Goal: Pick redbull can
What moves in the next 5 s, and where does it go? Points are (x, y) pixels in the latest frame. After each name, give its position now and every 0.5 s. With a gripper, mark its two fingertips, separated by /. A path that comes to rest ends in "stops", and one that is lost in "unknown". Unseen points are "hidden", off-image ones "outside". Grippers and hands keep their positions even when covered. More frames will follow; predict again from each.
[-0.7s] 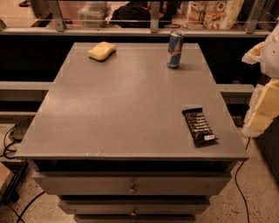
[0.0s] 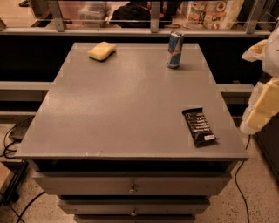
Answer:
robot gripper: (246, 130)/(244, 57) (237, 120)/(243, 52) (228, 110)/(242, 47) (218, 101)/(239, 44) (197, 87)/(226, 41) (176, 71)/(210, 36) (168, 65)/(204, 35) (166, 64)/(203, 36) (165, 65)/(203, 39) (164, 66)/(202, 42) (164, 66)/(202, 45)

